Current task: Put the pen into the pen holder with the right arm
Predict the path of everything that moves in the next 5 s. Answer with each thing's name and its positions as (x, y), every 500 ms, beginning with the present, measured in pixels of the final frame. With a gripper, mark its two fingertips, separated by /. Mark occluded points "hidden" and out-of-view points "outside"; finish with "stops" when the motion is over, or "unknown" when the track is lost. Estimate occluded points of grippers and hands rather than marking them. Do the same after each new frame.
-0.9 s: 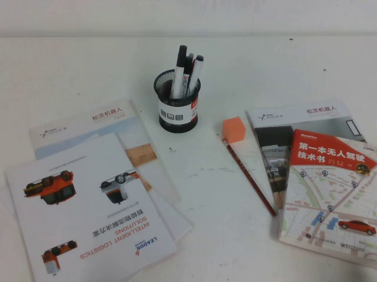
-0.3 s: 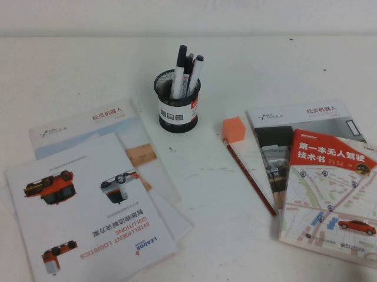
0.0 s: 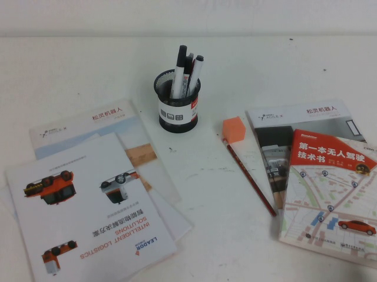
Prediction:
robot's right gripper: outside outside outside outside outside outside outside (285, 165)/(285, 165) (243, 161)/(250, 157) (237, 160)/(248, 153) (234, 168)/(244, 161)

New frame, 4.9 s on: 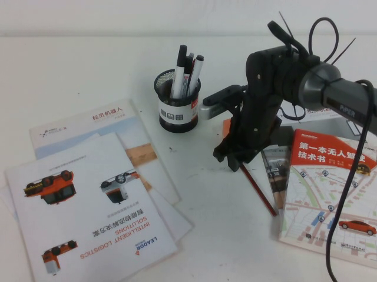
red pencil: (249, 177) (249, 176) (249, 151) (216, 66) (193, 35) (189, 56) (191, 69) stops
robot's right gripper: (234, 166)/(245, 159) (237, 164)/(239, 163) (239, 135)/(240, 134) (234, 31)/(236, 31) (190, 16)/(191, 16) (180, 32)/(193, 26) (209, 1)/(210, 1) (315, 58)/(315, 58) (372, 141)/(372, 141) outside outside

